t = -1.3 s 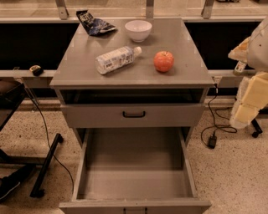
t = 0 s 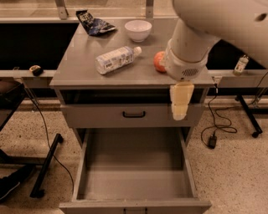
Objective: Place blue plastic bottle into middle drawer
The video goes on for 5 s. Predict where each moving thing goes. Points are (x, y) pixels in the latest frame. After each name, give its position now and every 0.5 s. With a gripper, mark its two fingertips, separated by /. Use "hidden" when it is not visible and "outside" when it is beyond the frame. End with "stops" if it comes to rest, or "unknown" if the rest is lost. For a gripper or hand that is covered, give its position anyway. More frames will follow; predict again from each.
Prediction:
clear plastic bottle with blue label: (118, 59) (118, 59) (118, 59) (118, 59) (118, 59) (118, 59) (118, 59) (120, 61) (122, 59) (127, 64) (139, 87)
robot gripper with yellow fingers: (179, 119)/(160, 64) (179, 112)/(157, 57) (171, 94)/(140, 43) (156, 76)/(118, 35) (140, 72)/(103, 42) (134, 74)/(100, 46) (126, 75)/(103, 55) (122, 74)/(107, 58) (122, 71)/(109, 55) (125, 78)/(114, 58) (135, 101)/(126, 80)

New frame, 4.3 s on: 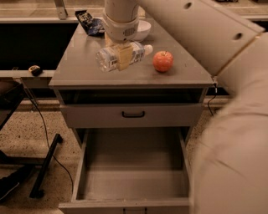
clear plastic bottle with blue label: (123, 56) (135, 79) (140, 97) (141, 109) (139, 138) (138, 166) (138, 174) (136, 179) (131, 178) (127, 178) (127, 179)
robot gripper with yellow fingers: (121, 70)/(110, 51) (132, 93)/(122, 73) (137, 111)/(129, 91) (138, 122)/(130, 103) (136, 150)/(130, 131) (134, 177)/(130, 160) (132, 185)/(130, 167) (130, 189)/(128, 171) (126, 188)/(124, 171) (121, 187)/(120, 172) (120, 188)/(120, 173)

